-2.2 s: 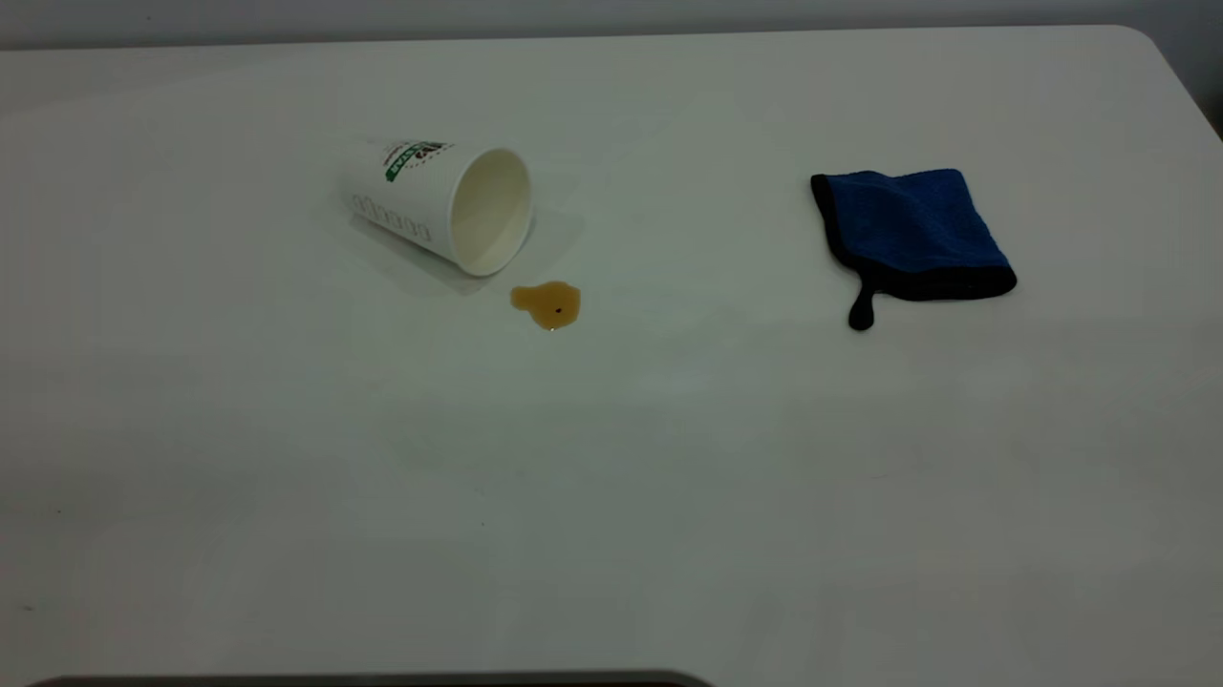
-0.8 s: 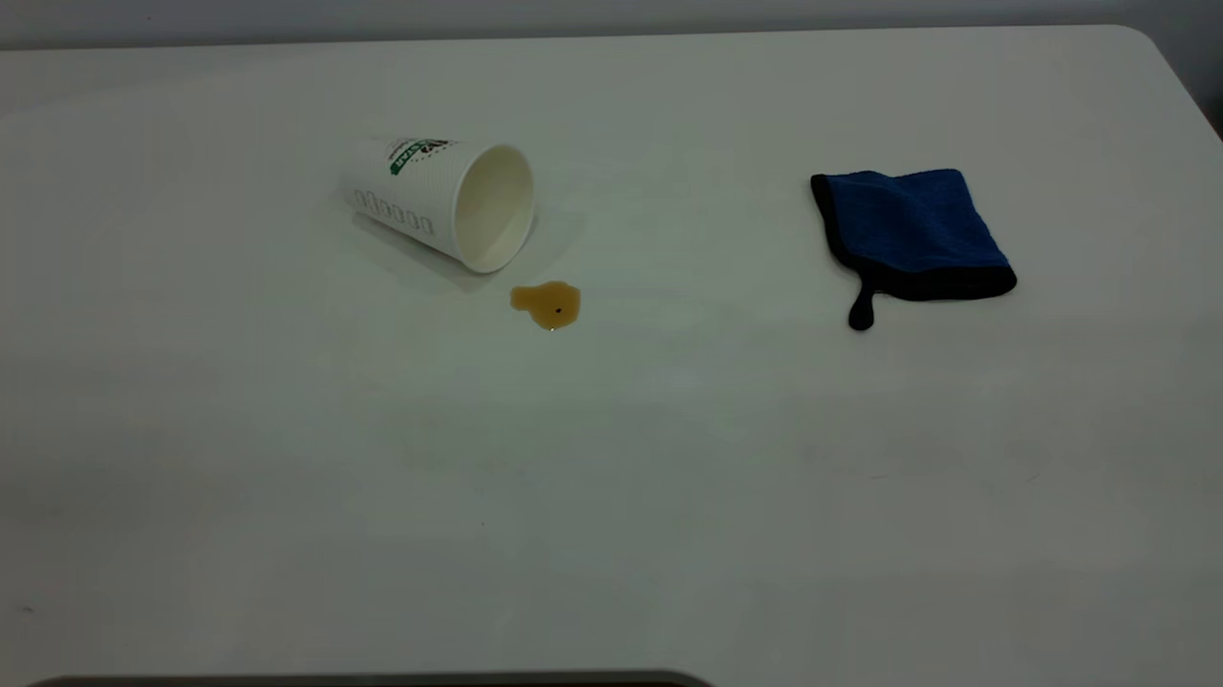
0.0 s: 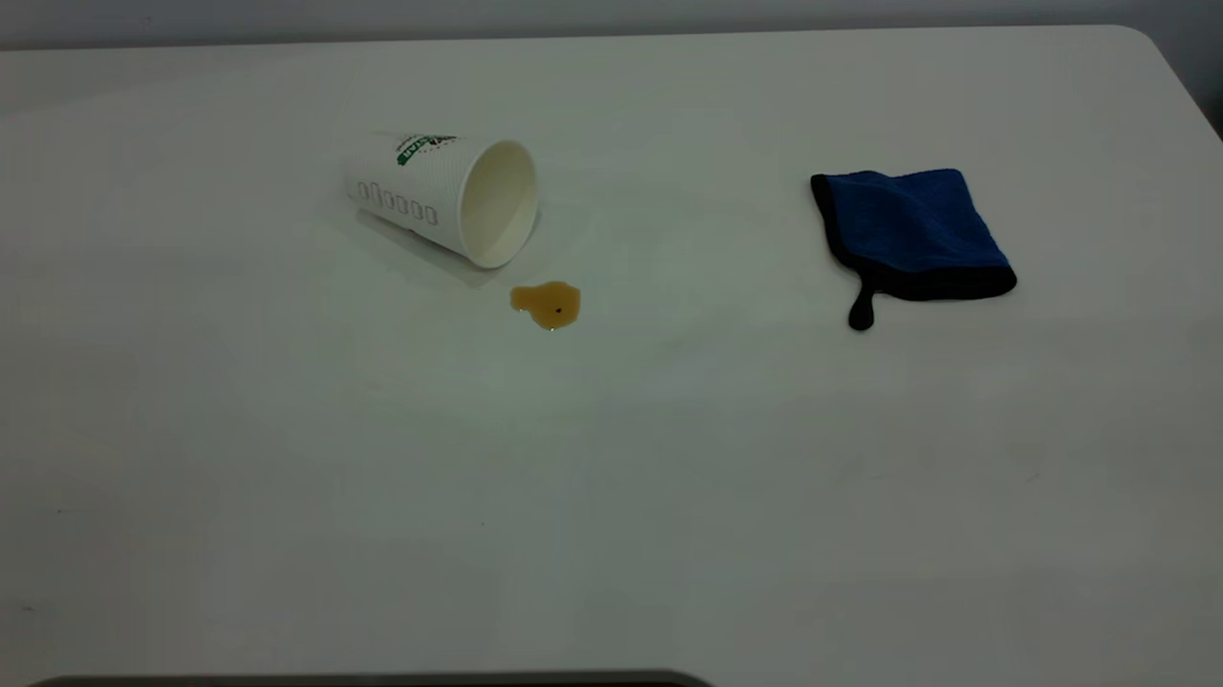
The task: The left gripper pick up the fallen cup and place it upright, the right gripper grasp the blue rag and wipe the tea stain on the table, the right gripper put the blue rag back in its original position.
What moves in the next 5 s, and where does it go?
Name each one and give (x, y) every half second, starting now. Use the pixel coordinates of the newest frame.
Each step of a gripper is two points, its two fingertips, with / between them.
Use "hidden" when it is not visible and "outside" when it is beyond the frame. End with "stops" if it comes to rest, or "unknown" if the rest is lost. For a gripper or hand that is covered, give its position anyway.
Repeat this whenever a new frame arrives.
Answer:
white paper cup: (447, 197) (440, 204) (445, 199) (443, 200) (441, 201) (440, 202) (440, 202) (438, 202) (431, 201) (425, 199) (409, 194)
robot's left gripper: outside outside (228, 55)/(302, 82) (519, 112)/(580, 137) outside/(522, 1) (542, 69)/(592, 123) (542, 127)/(596, 181) (527, 145)/(576, 200) (520, 136)/(568, 188) (494, 139)/(543, 189) (456, 147)/(503, 190)

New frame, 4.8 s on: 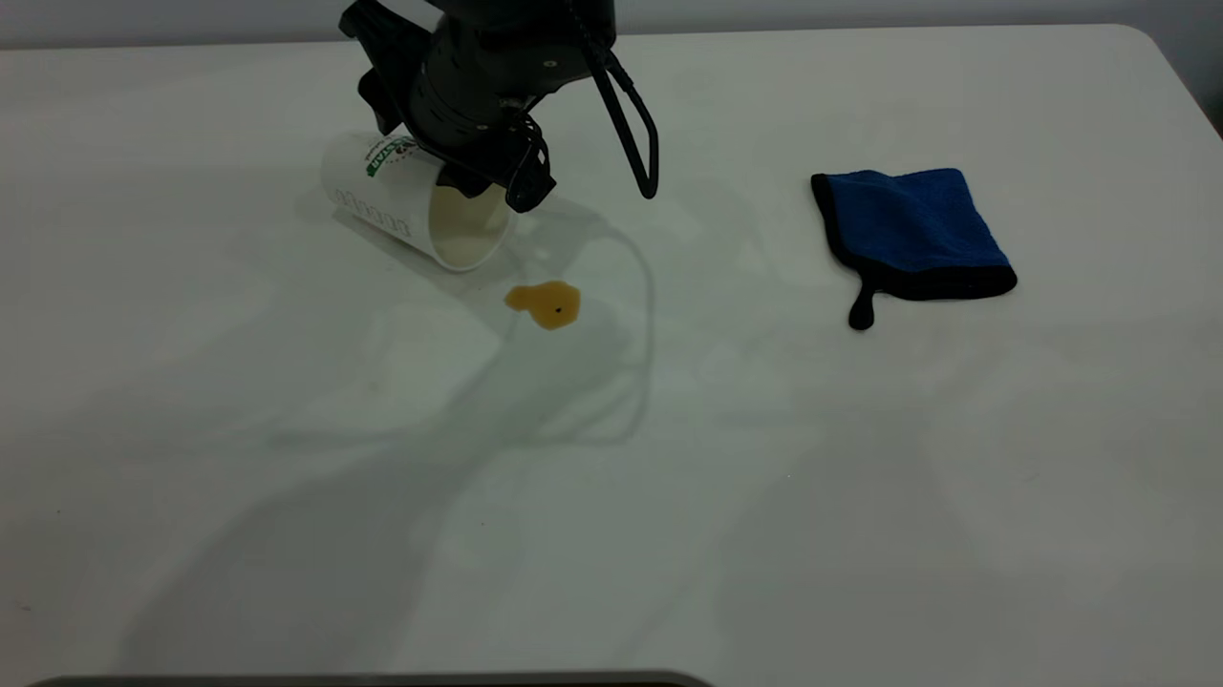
white paper cup: (420, 198) (393, 187) (384, 155) (386, 167) (363, 176) stops
robot's left gripper: (454, 144)/(506, 191) (442, 169)/(456, 182) (392, 105)/(392, 105) (356, 116)/(356, 116) (334, 127)/(334, 127) (310, 142)/(347, 144) (268, 85)/(331, 91) outside outside stops

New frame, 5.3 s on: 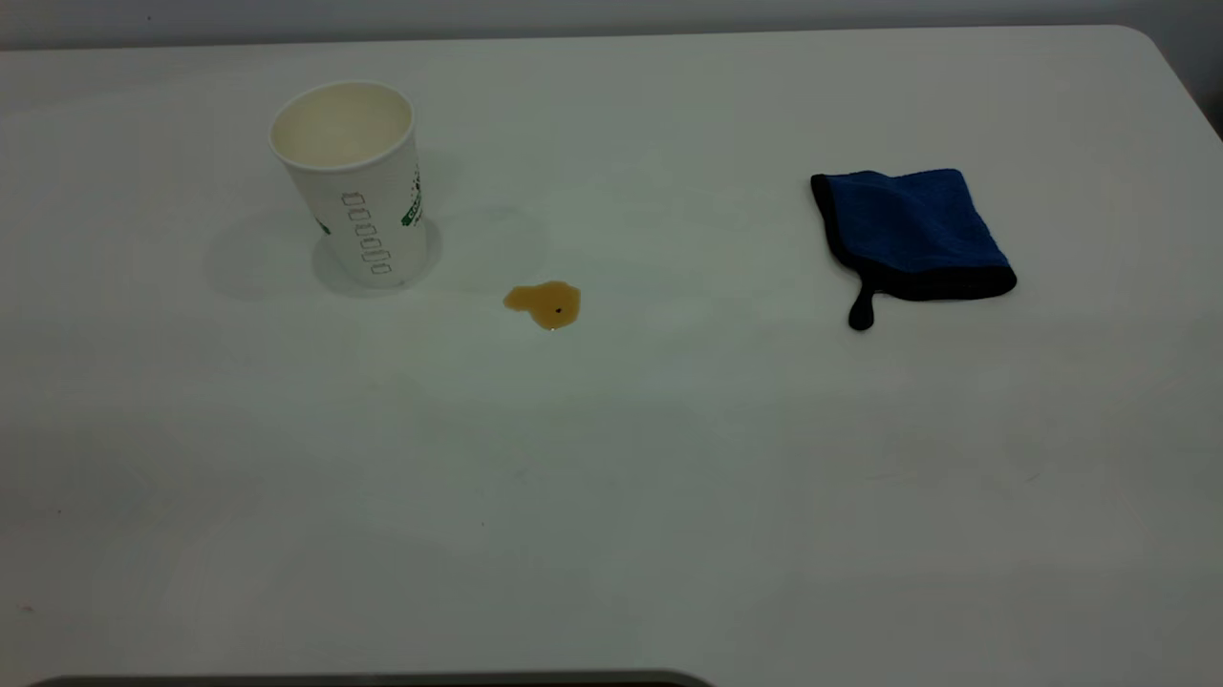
blue rag with black trim: (910, 237) (910, 237) (910, 237) (910, 237) (910, 237) (910, 237) (910, 237) (903, 234) (806, 234) (656, 259) (567, 326)
robot's right gripper: outside outside outside outside outside (1013, 152)/(1087, 132) (901, 206)/(960, 184) (875, 255)/(925, 226) (863, 240)/(866, 237) (628, 241)/(631, 238) (545, 312)/(547, 309)

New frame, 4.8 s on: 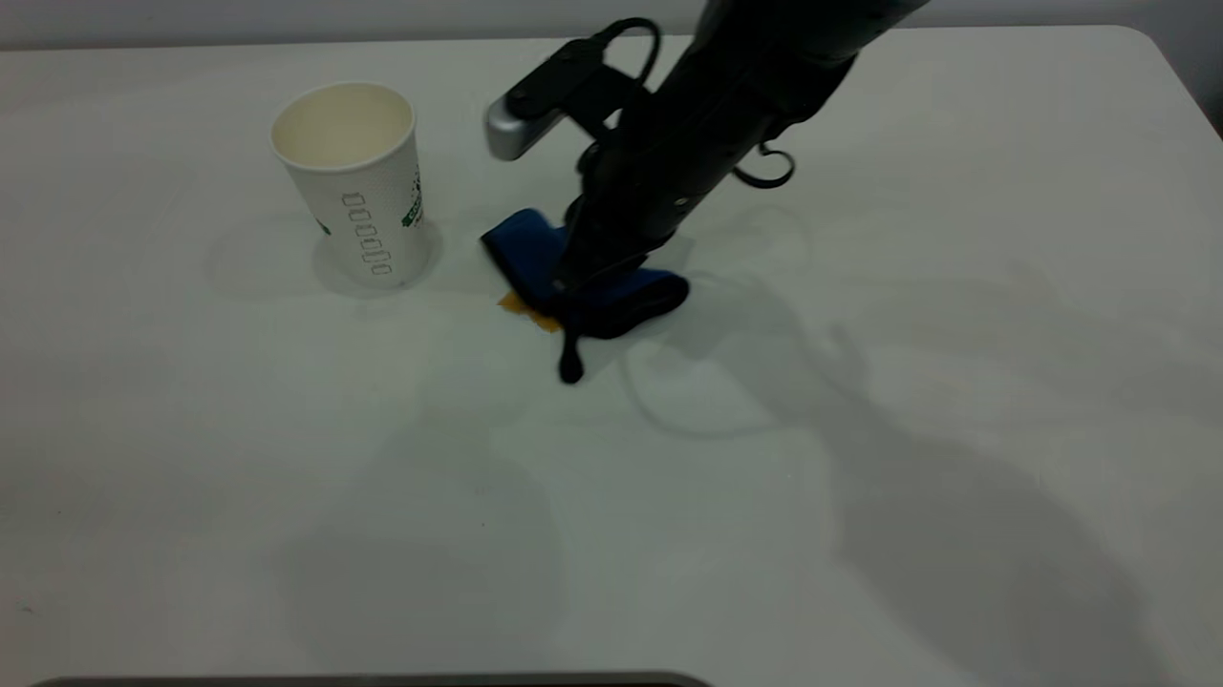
blue rag with black trim: (581, 281) (556, 368) (640, 271) (579, 318) (440, 433) (599, 323) (716, 286) (833, 250) (856, 242) stops
robot's right gripper: (579, 276)/(581, 273) (559, 372)/(561, 369) (636, 266)/(639, 263) (573, 315)/(576, 312) (440, 417)/(443, 414) (612, 308)/(615, 305) (852, 192)/(855, 190) (834, 206)/(857, 195) (829, 83)/(902, 54) (1140, 56)/outside outside

